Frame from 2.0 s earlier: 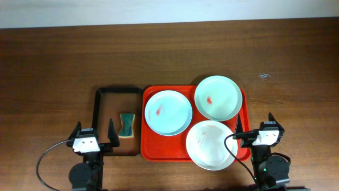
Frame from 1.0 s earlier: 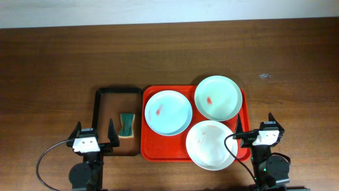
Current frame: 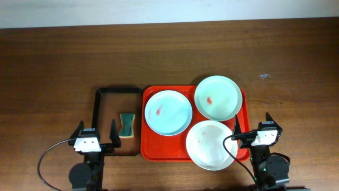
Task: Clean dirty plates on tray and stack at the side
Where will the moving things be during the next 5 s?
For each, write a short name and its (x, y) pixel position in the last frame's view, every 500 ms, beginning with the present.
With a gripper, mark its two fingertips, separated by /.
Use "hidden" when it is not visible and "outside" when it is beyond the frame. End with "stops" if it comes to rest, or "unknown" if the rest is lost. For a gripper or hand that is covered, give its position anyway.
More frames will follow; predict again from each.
green and yellow sponge: (127, 126) (127, 126) (127, 126) (127, 126) (127, 126) (127, 126) (127, 126) (127, 126) (127, 126) (127, 126) (121, 111)
robot's left gripper: (83, 122)/(112, 120) (94, 117)/(123, 123) (106, 103)/(121, 100) (109, 102)/(113, 102) (109, 111)/(115, 110) (108, 111)/(115, 110) (108, 111)/(116, 110) (114, 118)/(123, 117) (124, 122)/(132, 122) (124, 127)/(130, 127) (127, 125)/(127, 125)
robot's right gripper: (237, 116)/(266, 114) (241, 118)/(271, 112) (204, 104)/(218, 105) (191, 103)/(197, 104) (185, 106)/(194, 107) (190, 112)/(192, 112) stops

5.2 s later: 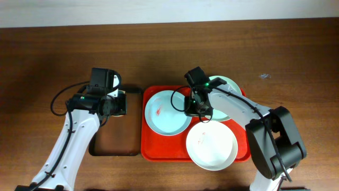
green and yellow sponge: (119, 106) (121, 108) (120, 103) (140, 99) (156, 107) (160, 101) (155, 106) (164, 107) (160, 102) (156, 97) (158, 103)
robot's left gripper: (117, 104)/(117, 104) (120, 108)/(120, 108) (120, 103)/(120, 103) (139, 98)/(139, 98) (158, 107)/(158, 107) (162, 102)/(162, 102) (156, 105)/(156, 105) (166, 108)/(166, 108) (163, 109)/(163, 109) (157, 97)/(157, 97) (173, 112)/(173, 112)

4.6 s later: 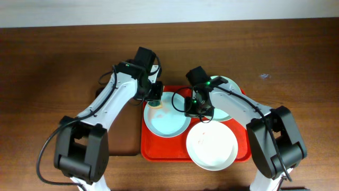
green and yellow sponge: (156, 98) (159, 104) (163, 110) (127, 115) (122, 124) stops
light blue plate: (167, 115) (167, 114) (167, 114) (167, 114) (167, 114) (167, 114) (167, 115) (156, 100) (127, 88) (133, 81) (149, 75)
robot's left gripper: (157, 97)/(157, 97) (168, 103)/(168, 103) (165, 112)/(165, 112) (119, 115)/(119, 115) (116, 126)/(128, 125) (81, 102)/(107, 92) stops
robot's right gripper: (190, 115)/(190, 115) (190, 115)/(190, 115) (190, 115)/(190, 115) (188, 115)/(192, 115) (187, 115)/(193, 115) (186, 112)/(192, 113) (188, 115)/(188, 115) (187, 96)/(187, 96) (152, 79)/(152, 79) (127, 73)/(127, 73) (138, 68)/(138, 68)

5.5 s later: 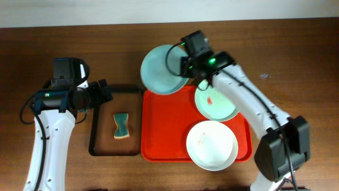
light blue plate: (165, 70) (272, 92) (271, 99) stops
white plate: (212, 146) (212, 146) (212, 146) (212, 146) (205, 142) (175, 128) (175, 128) (175, 128) (175, 128) (175, 126) (176, 125)
robot's right gripper: (190, 67)/(190, 67) (290, 106)/(290, 106) (263, 111)/(275, 122) (231, 140)/(238, 141) (231, 144)/(232, 144) (193, 109)/(204, 109) (208, 104)/(219, 105) (200, 127)/(204, 127) (197, 131)/(204, 133) (197, 133)/(198, 133) (199, 129)/(199, 129)

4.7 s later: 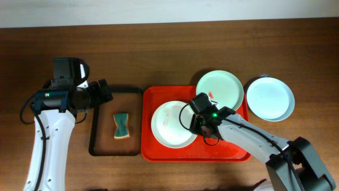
green and yellow sponge: (122, 126) (122, 126) (122, 126) (122, 126) (122, 126) (120, 108) (122, 120) (135, 122) (150, 121) (163, 120) (163, 120)
robot's left gripper: (81, 102)/(108, 92) (87, 103)/(113, 93) (109, 127)/(123, 123) (116, 125)/(122, 124) (117, 128)/(123, 127) (119, 106)/(119, 106) (123, 122)/(123, 122) (126, 105)/(126, 105) (162, 117)/(162, 117) (166, 120)/(166, 120) (166, 120)/(166, 120)

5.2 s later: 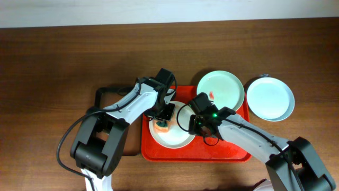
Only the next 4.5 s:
green and yellow sponge: (163, 120) (163, 119) (166, 114) (169, 110) (167, 114) (168, 115) (170, 119) (123, 123) stops
robot's left gripper: (166, 120)/(166, 120) (169, 105)/(169, 105) (171, 121)/(171, 121) (164, 107)/(164, 107) (169, 113)/(169, 113) (170, 115)/(170, 115) (172, 119)/(172, 119) (123, 123)/(123, 123) (104, 107)/(127, 103) (83, 100)/(109, 90)

